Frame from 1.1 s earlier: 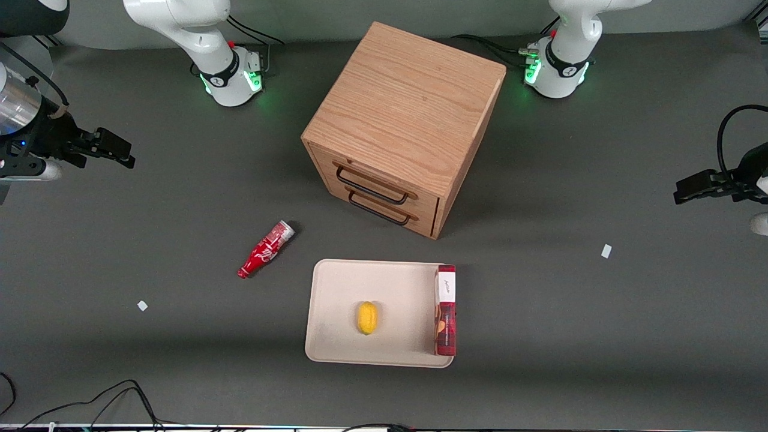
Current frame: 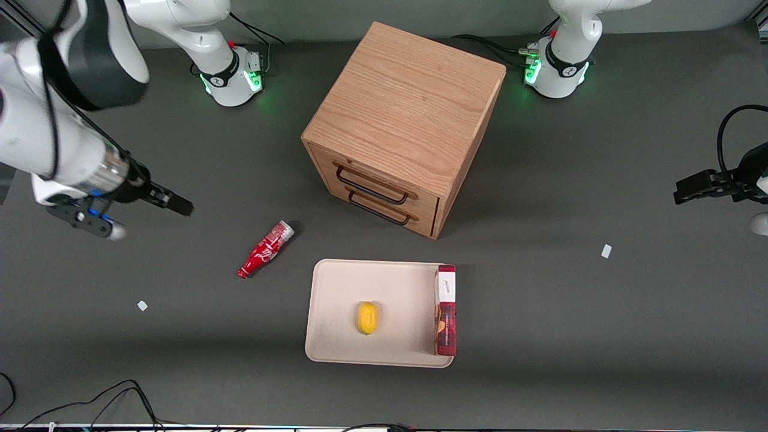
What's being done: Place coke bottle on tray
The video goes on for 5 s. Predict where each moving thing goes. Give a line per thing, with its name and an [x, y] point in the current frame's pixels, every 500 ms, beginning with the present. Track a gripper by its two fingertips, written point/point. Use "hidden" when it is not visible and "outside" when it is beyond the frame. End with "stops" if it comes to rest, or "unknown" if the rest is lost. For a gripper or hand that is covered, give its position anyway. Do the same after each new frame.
red coke bottle: [268, 248] [268, 248] [268, 248] [268, 248] [267, 249] [264, 250] [256, 252] [215, 256] [216, 275] [287, 309] [314, 319]
gripper: [154, 195]/[189, 211] [216, 221]/[242, 242] [247, 231]/[269, 250] [257, 236]/[278, 255] [260, 239]/[278, 255] [264, 242]/[276, 253] [253, 245]/[266, 257] [205, 248]/[224, 257] [205, 269]/[228, 272] [277, 306]/[300, 302] [309, 317]/[328, 314]

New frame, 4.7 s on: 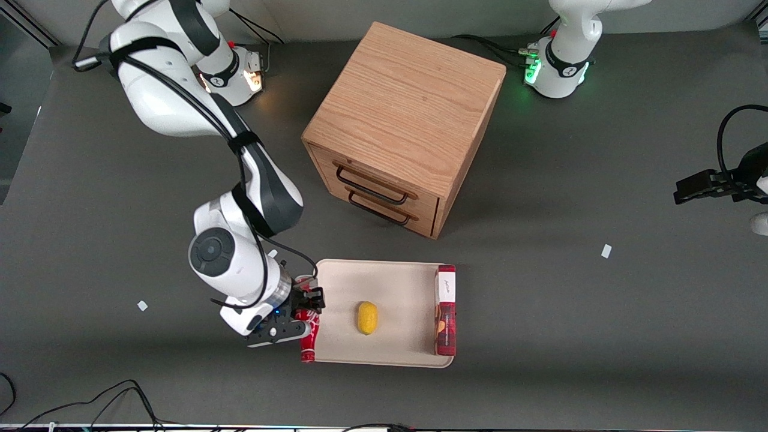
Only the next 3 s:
red coke bottle: [308, 317] [318, 320] [327, 323] stops
gripper: [297, 314]/[318, 310] [314, 316]/[333, 313] [318, 320]/[337, 318] [316, 322]/[342, 318] [310, 326]/[341, 322] [253, 304]/[290, 300] [147, 229]/[189, 226]

